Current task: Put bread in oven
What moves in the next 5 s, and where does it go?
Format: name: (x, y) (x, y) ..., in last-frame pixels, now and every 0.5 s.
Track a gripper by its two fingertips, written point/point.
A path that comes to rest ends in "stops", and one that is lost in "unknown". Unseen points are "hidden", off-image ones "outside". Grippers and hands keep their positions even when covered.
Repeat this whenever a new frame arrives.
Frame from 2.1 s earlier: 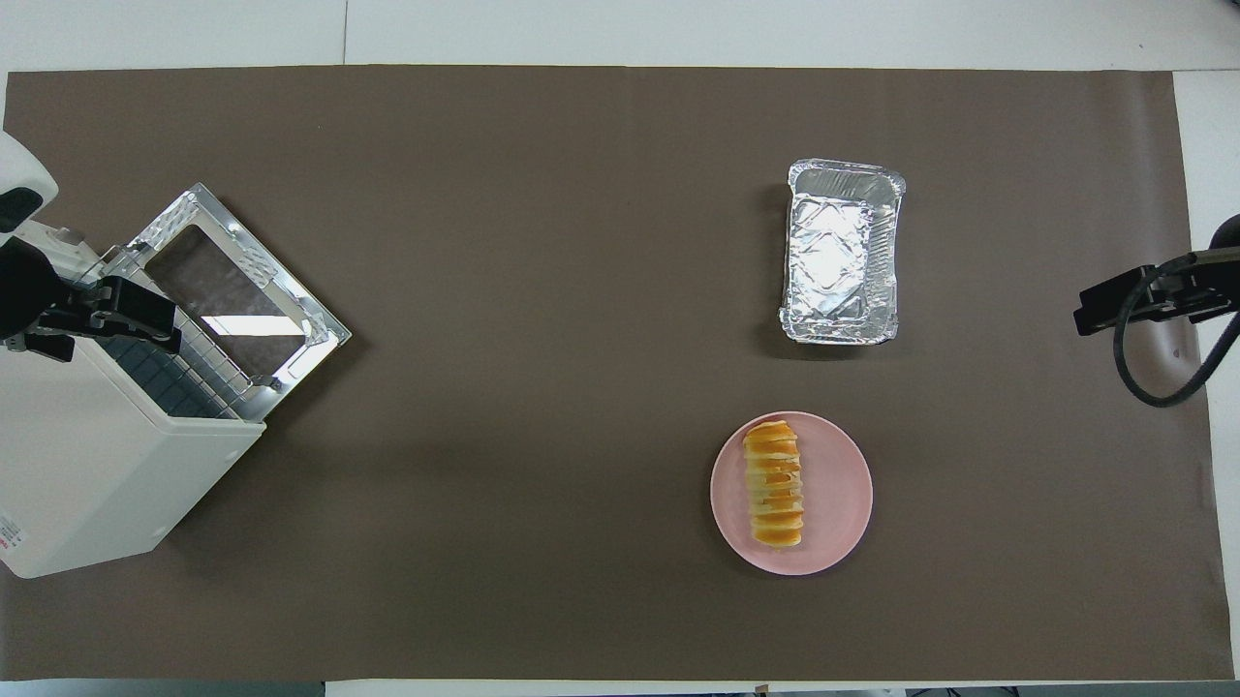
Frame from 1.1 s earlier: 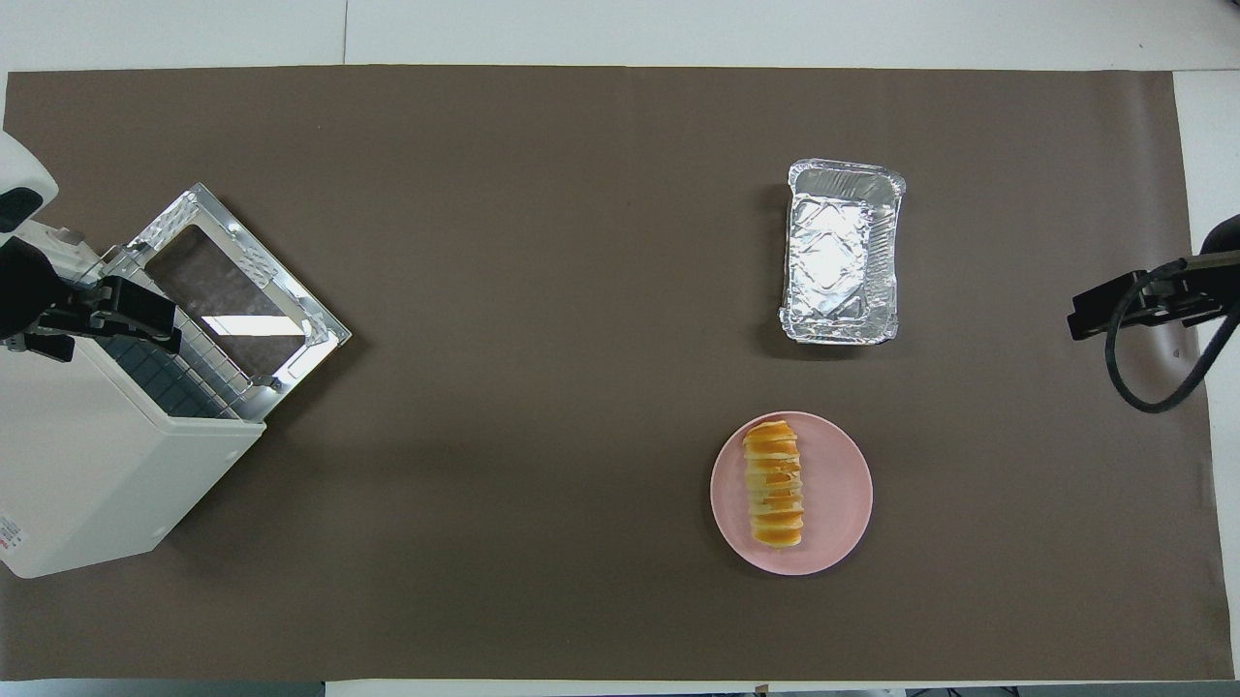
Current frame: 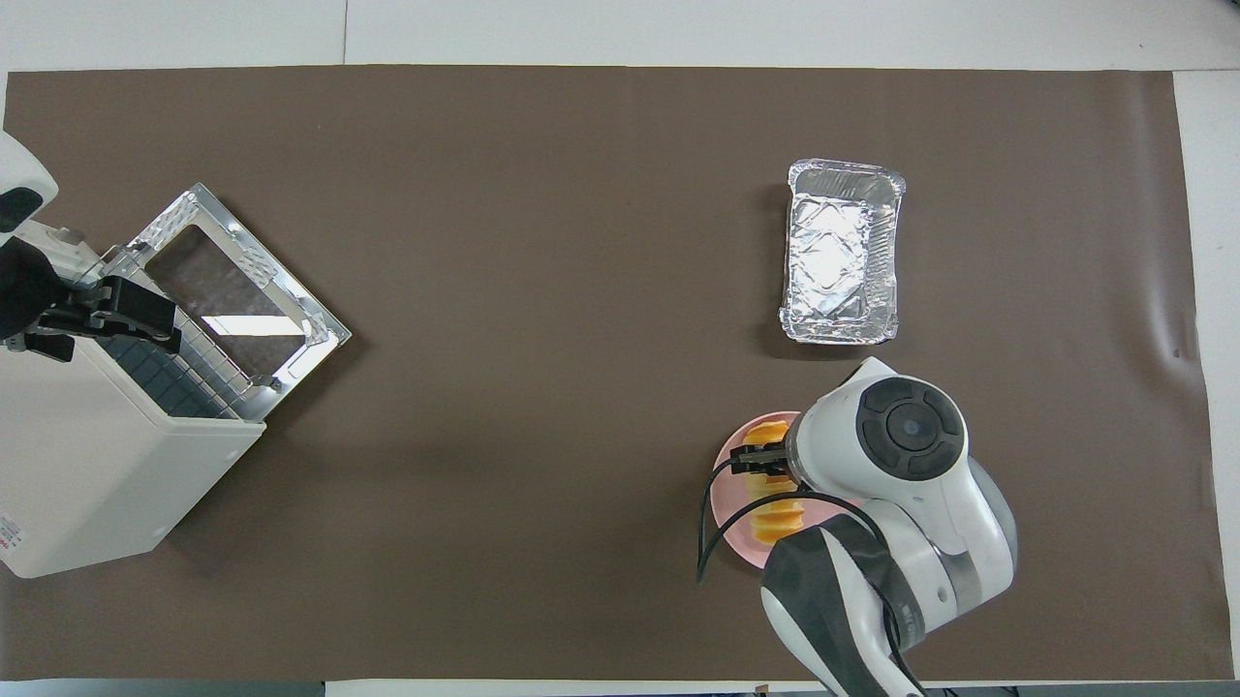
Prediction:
golden bread roll: (775, 484) (775, 483) (772, 469) (808, 387) (855, 292) (859, 250) (846, 242) (829, 248) stops
robot's right gripper: (831, 457)/(757, 461) (811, 471)/(746, 476) (778, 467)/(760, 469) (792, 394)/(774, 394) (889, 274)/(871, 274) (866, 243)/(850, 242) (849, 234)/(834, 233) (839, 243)/(815, 242) (869, 240)/(802, 237) (922, 228)/(849, 223) (919, 249)/(852, 245)

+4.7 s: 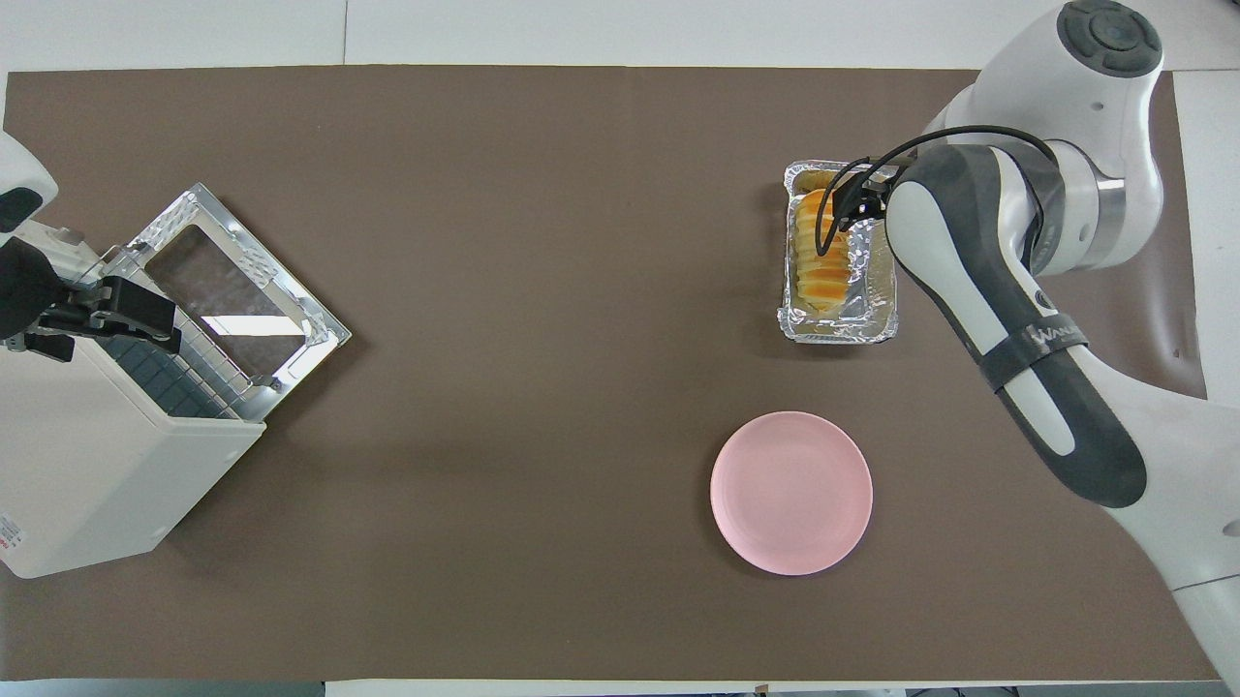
golden bread roll: (823, 250) (823, 250) (817, 249) (810, 248) (805, 240) (767, 228) (629, 251) (491, 307) (491, 325) (486, 335) (486, 335)
aluminium foil tray: (843, 252) (843, 254) (837, 252) (829, 252) (821, 243) (780, 230) (634, 255) (490, 311) (492, 330) (490, 343) (490, 343)
robot's right gripper: (937, 232)/(865, 228) (912, 259)/(848, 255) (892, 248)/(865, 247) (874, 245)/(873, 245) (877, 231)/(876, 231) (809, 214)/(808, 214) (622, 277)/(620, 276) (544, 308)/(543, 307) (549, 326)/(548, 326) (545, 333)/(540, 332) (572, 312)/(510, 301)

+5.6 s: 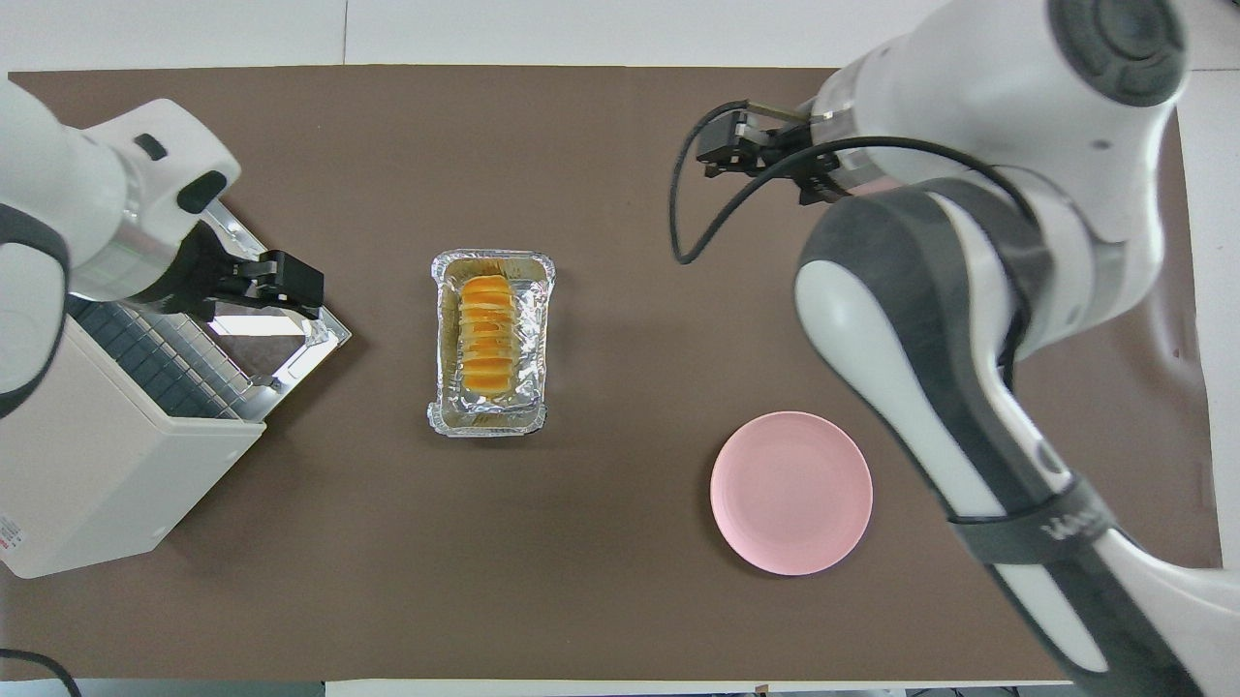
golden bread roll: (486, 335) (486, 335) (486, 335) hidden hidden (486, 335) (486, 335) hidden (323, 260) (214, 275) (163, 288)
aluminium foil tray: (490, 343) (490, 343) (490, 343) (490, 343) (490, 343) (490, 343) (488, 340) (458, 319) (323, 266) (213, 281) (161, 296)
robot's left gripper: (371, 301)/(277, 302) (526, 291)/(447, 289) (574, 334)/(501, 335) (573, 345)/(502, 348) (572, 362)/(520, 366) (567, 367)/(524, 370) (546, 368)/(544, 368) (521, 337)/(520, 337) (391, 251)/(390, 252) (279, 261)/(278, 262) (229, 272)/(227, 273)
robot's right gripper: (902, 178)/(814, 162) (1071, 219)/(980, 229) (1159, 272)/(1064, 289) (1181, 310)/(1081, 331) (1178, 302)/(1077, 323) stops

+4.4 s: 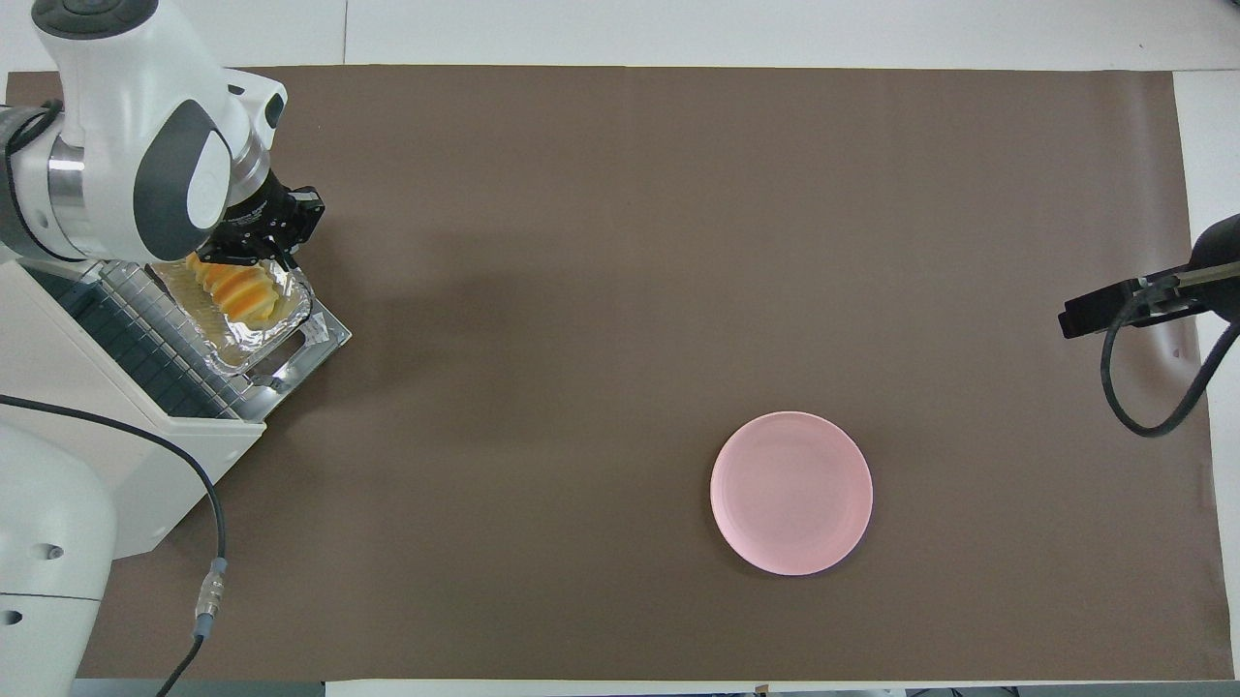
golden bread roll: (221, 273) (170, 286) (137, 309) (129, 327) (128, 343) stops
aluminium foil tray: (221, 279) (169, 293) (140, 314) (132, 329) (130, 342) stops
robot's left gripper: (292, 258)/(290, 259) (235, 270)/(234, 271) (195, 290)/(194, 291) (197, 318)/(195, 318) (195, 332)/(194, 333) (183, 339)/(182, 340) (184, 339)/(182, 340) (190, 335)/(173, 344) (219, 298)/(143, 338) (207, 262)/(122, 298) (157, 267)/(58, 292)
robot's right gripper: (1171, 303)/(1070, 323) (1171, 303)/(1070, 323) (1171, 303)/(1070, 323) (1171, 303)/(1070, 323) (1171, 303)/(1070, 323) (1171, 303)/(1070, 323) (1168, 316)/(1068, 337) (1174, 347)/(1075, 367) stops

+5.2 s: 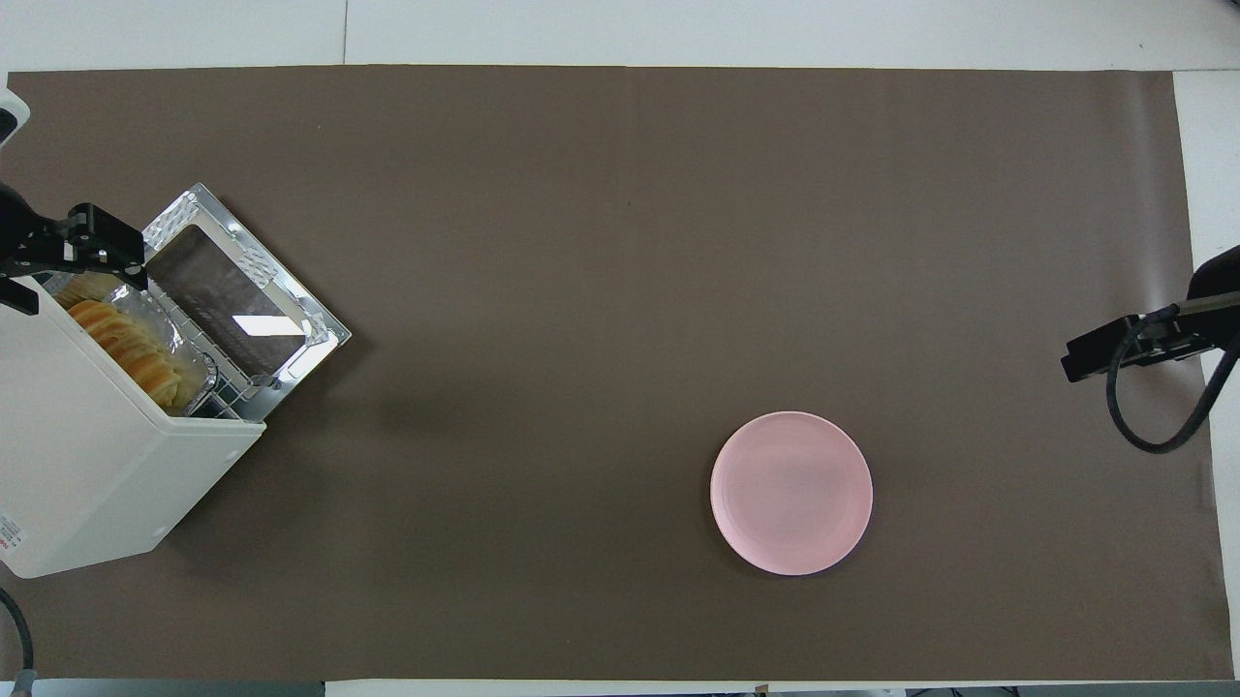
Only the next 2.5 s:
robot's left gripper: (130, 279)/(27, 302) (104, 315)/outside (92, 332)/outside (119, 328)/(14, 332) (115, 317)/(13, 321) (115, 294)/(12, 297)
robot's right gripper: (1174, 347)/(1074, 367) (1174, 347)/(1074, 367) (1180, 309)/(1078, 328) stops

